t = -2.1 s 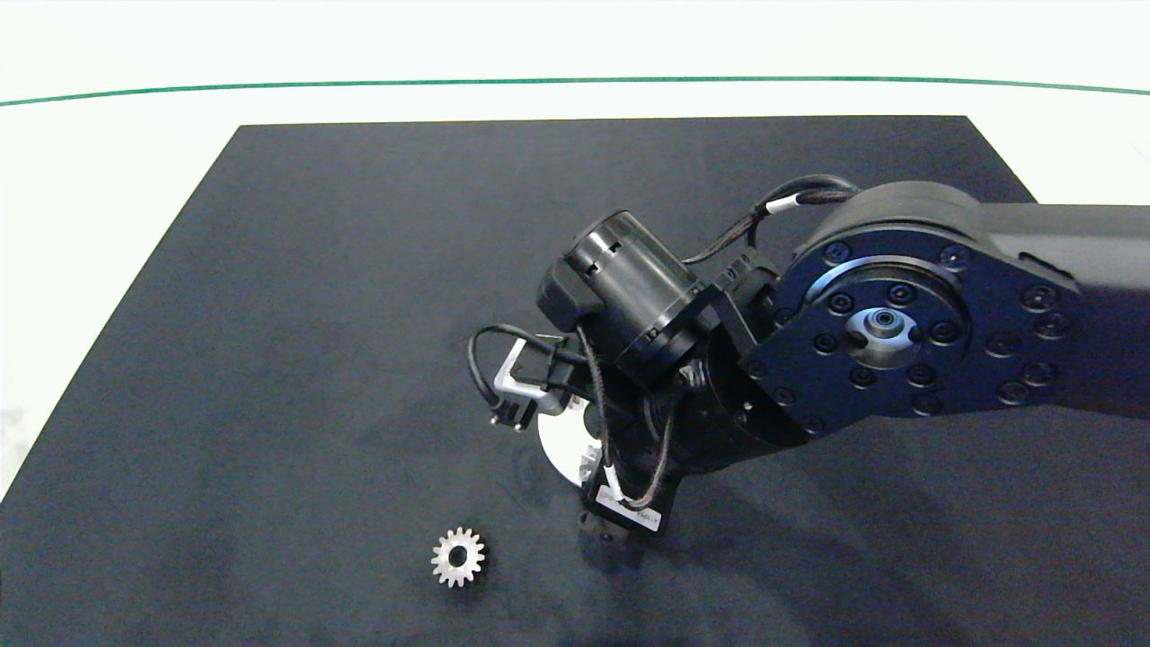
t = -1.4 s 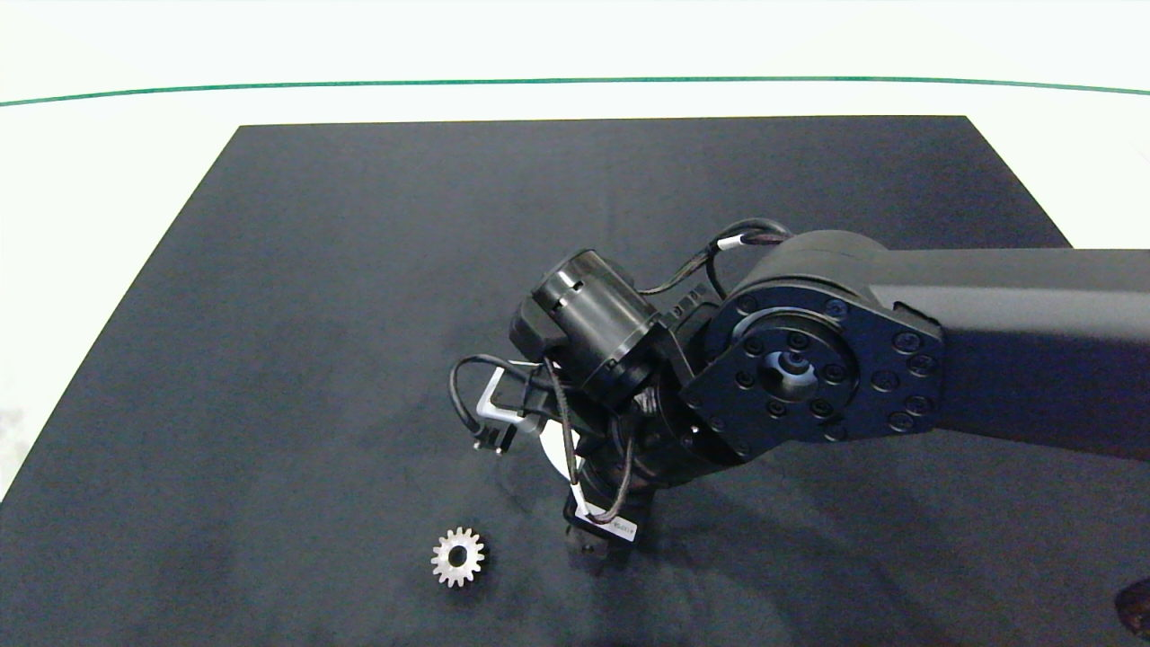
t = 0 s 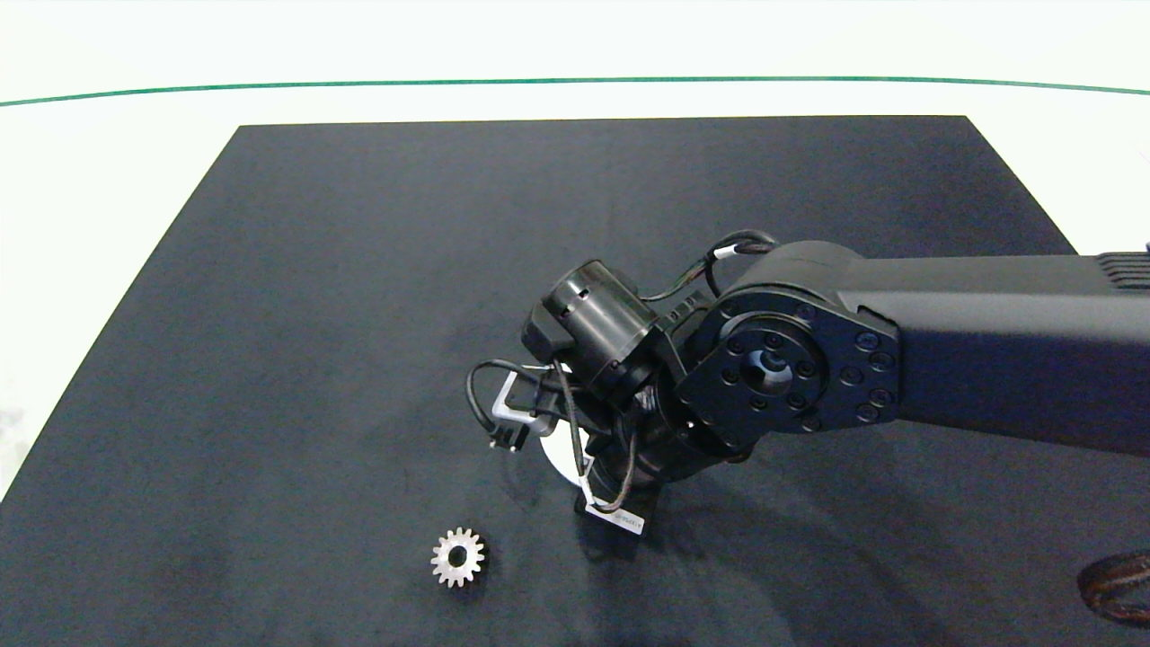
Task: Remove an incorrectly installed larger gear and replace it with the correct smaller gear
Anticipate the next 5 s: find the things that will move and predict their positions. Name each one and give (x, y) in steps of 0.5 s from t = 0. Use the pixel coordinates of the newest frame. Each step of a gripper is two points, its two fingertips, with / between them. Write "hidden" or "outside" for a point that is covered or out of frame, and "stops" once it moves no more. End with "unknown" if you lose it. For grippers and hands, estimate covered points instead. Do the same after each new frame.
larger silver gear: hidden hidden hidden hidden (631, 462) (743, 504) (793, 533) (808, 549) (812, 553) stops
robot's right gripper: (594, 493)/(612, 437) (595, 484)/(608, 445) (597, 477)/(605, 454) (601, 460)/(604, 451) (622, 456)/(622, 456) (720, 496)/(720, 496) (795, 528)/(795, 528) (799, 546)/(799, 546) (785, 611)/(814, 496) (777, 590)/(818, 479) (845, 463)/(936, 394)

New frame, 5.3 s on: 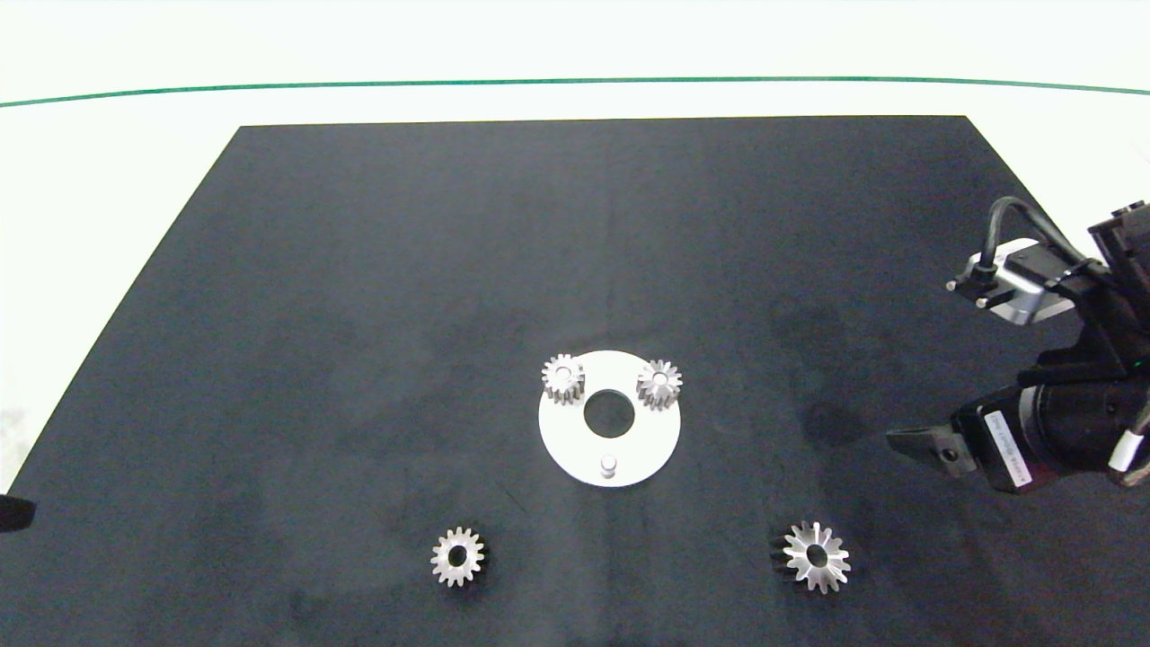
robot's left gripper: outside/(7, 520) outside/(93, 533) (152, 530)/(302, 523) (277, 530)/(415, 530) (362, 539)/(490, 547) (381, 554)/(502, 567) (394, 553)/(512, 567) (403, 554)/(518, 568) (412, 559)/(510, 570) (423, 556)/(502, 565) (431, 559)/(495, 566)
robot's right gripper: (893, 432)/(1004, 386) (928, 397)/(1061, 375) (903, 385)/(1030, 371) (911, 380)/(1037, 371) (912, 382)/(1038, 372) (911, 383)/(1037, 373) (910, 384)/(1035, 374) (906, 387)/(1031, 376) stops

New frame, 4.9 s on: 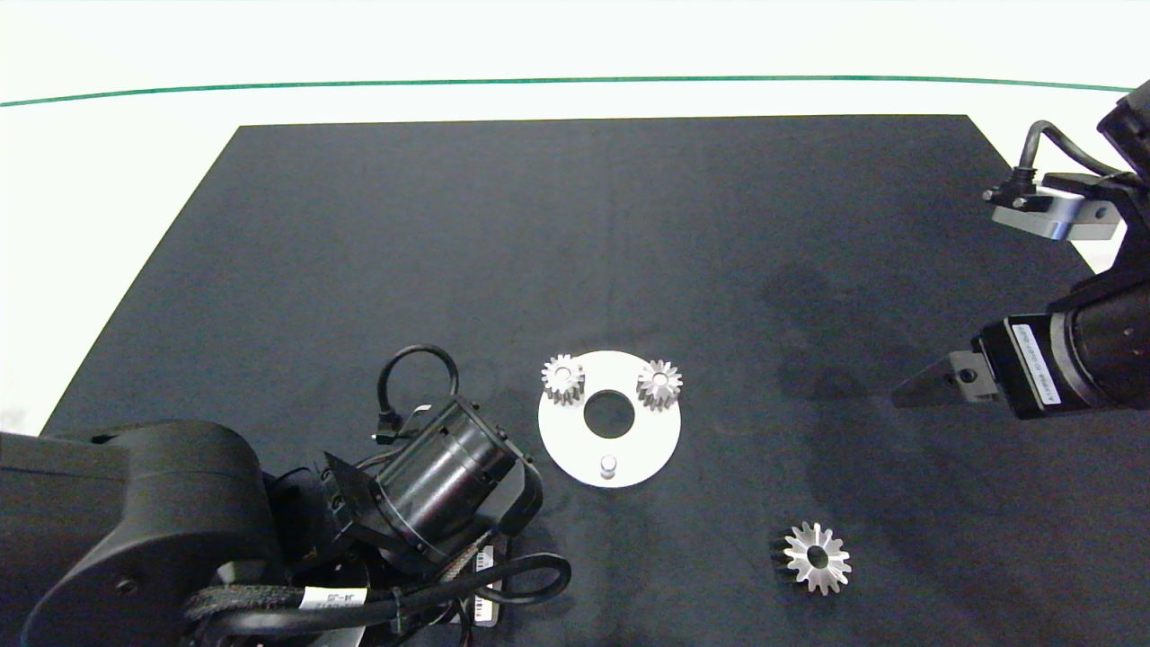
robot's left gripper: (430, 559)/(496, 566) (435, 560)/(491, 567) (443, 562)/(481, 566) (449, 564)/(470, 567) (462, 545)/(475, 546) (460, 483)/(474, 485) (485, 468)/(498, 473) (537, 469)/(551, 475) (579, 457)/(593, 463) (603, 456)/(616, 463) (607, 466)/(620, 472)
robot's right gripper: (900, 391)/(1024, 379) (900, 392)/(1024, 380) (896, 396)/(1018, 383) (896, 396)/(1018, 383) (902, 392)/(1026, 379) (926, 386)/(1052, 371) (950, 395)/(1078, 376) (1021, 379)/outside (1069, 376)/outside (1082, 379)/outside (1081, 379)/outside

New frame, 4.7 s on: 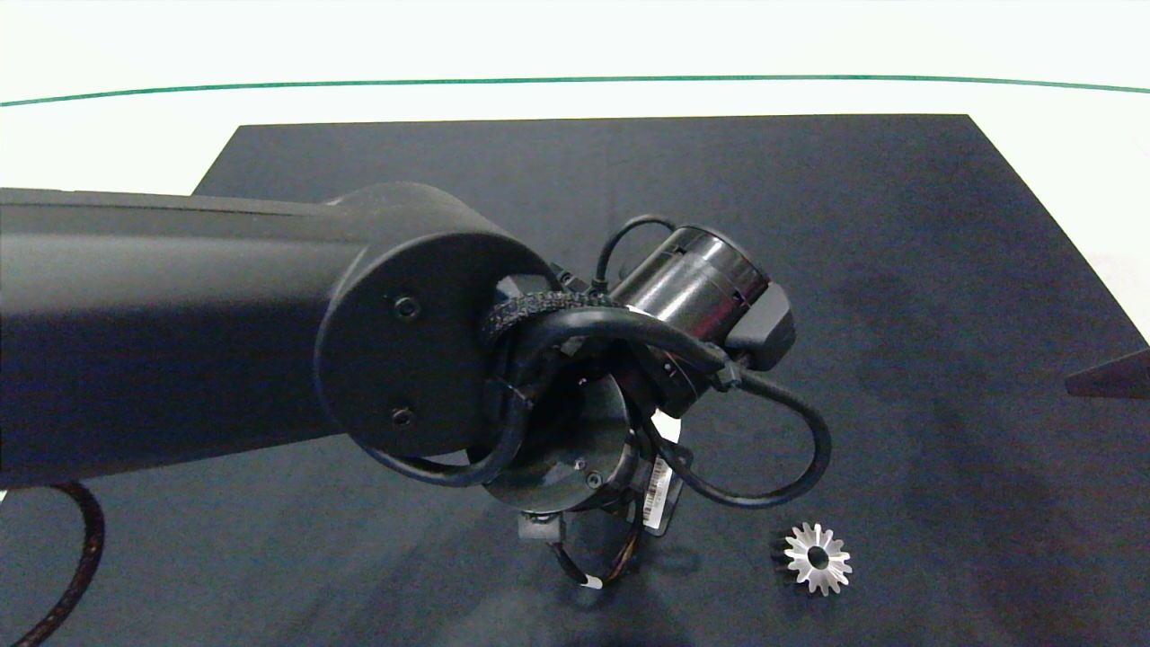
robot's left gripper: (605, 461)/(617, 467) (609, 467)/(622, 474) (602, 455)/(614, 462) (603, 458)/(615, 465) (604, 461)/(616, 467) (601, 462)/(613, 468) (602, 463)/(614, 469) (610, 461)/(622, 466) (566, 440)/(670, 492) (513, 443)/(628, 493) (253, 376)/(403, 393)

